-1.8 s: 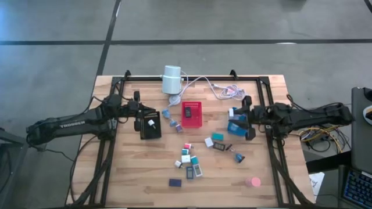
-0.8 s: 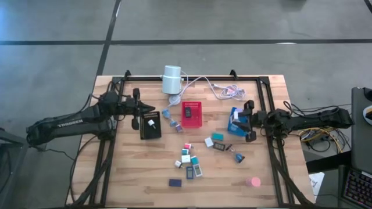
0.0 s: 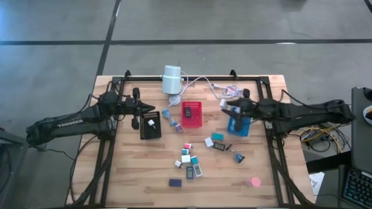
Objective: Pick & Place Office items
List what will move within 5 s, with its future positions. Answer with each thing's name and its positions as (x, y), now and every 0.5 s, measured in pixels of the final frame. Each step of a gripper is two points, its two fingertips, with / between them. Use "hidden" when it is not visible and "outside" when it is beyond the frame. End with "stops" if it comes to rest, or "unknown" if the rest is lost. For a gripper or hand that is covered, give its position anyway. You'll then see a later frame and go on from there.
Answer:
white rectangular block: (223, 104) (203, 100) hidden hidden hidden hidden hidden (193, 121) stops
robot's right gripper: (221, 109)/(223, 104) (205, 104)/(206, 99) (192, 115)/(191, 110) (193, 123)/(193, 118) (193, 123)/(193, 119) (194, 125)/(193, 119) (187, 118)/(187, 111) (200, 108)/(200, 106) (229, 108)/(229, 108) (232, 112)/(232, 112) (231, 116)/(231, 116)

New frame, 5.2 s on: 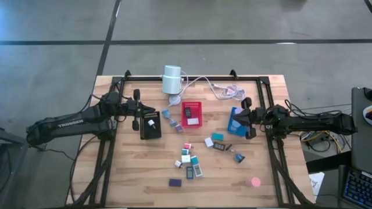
small white cube: (178, 164) (178, 164) (178, 164) (178, 164) (178, 164) (178, 164) (178, 164) hidden hidden (177, 151) (158, 128)
robot's left gripper: (155, 110)/(155, 110) (155, 107)/(155, 108) (157, 108)/(157, 108) (174, 125)/(174, 125) (179, 135)/(179, 140) (175, 153)/(172, 163) (180, 161)/(177, 172) (180, 160)/(177, 170) (177, 164)/(176, 167) (176, 149)/(174, 152) (153, 122)/(153, 125)

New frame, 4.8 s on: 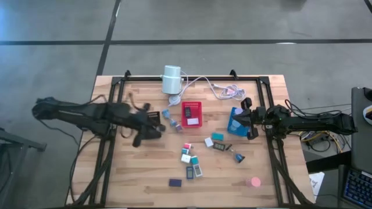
small white cube: (162, 128) (152, 127) (146, 118) hidden hidden hidden hidden (149, 134) stops
robot's left gripper: (160, 127)/(160, 131) (152, 122)/(152, 125) (148, 115)/(148, 118) (150, 127)/(151, 130) (150, 131)/(150, 134) (149, 129)/(151, 137) (160, 120)/(160, 131) (159, 119)/(158, 119) (152, 115)/(152, 115) (145, 113)/(145, 113) (148, 117)/(148, 117)

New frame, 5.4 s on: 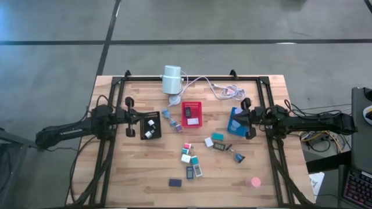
robot's right gripper: (231, 116)/(231, 116) (231, 113)/(231, 113) (230, 112)/(230, 112) (229, 113)/(229, 113) (229, 113)/(229, 113) (228, 115)/(228, 115) (236, 124)/(236, 124) (252, 148)/(252, 148) (257, 178)/(258, 171) (255, 192)/(258, 180) (256, 189)/(259, 176)

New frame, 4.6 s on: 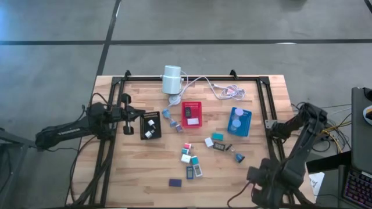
pink hourglass: (253, 182) (253, 182) (253, 182) (253, 182) (253, 182) (248, 181) (229, 169) (226, 146) (228, 133) (231, 129) (233, 127)
robot's right gripper: (255, 192)/(258, 179) (255, 188)/(258, 175) (254, 188)/(257, 174) (255, 189)/(257, 176) (253, 189)/(255, 177) (253, 188)/(253, 179) (229, 175)/(228, 166) (232, 147)/(231, 139) (237, 135)/(236, 127) (238, 134)/(237, 127) (239, 131)/(238, 124)

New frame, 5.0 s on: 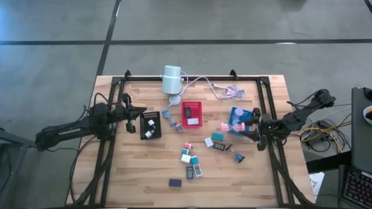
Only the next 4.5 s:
pink hourglass: (233, 127) (238, 116) (249, 114) (251, 127) (249, 129) (247, 127) (245, 124) (245, 123) hidden hidden
robot's right gripper: (239, 131)/(238, 124) (244, 120)/(245, 113) (254, 117)/(257, 110) (254, 130)/(255, 123) (252, 130)/(254, 123) (251, 127)/(253, 120) (245, 126)/(247, 119) (245, 125)/(247, 119) (243, 121)/(245, 115) (243, 121)/(245, 115)

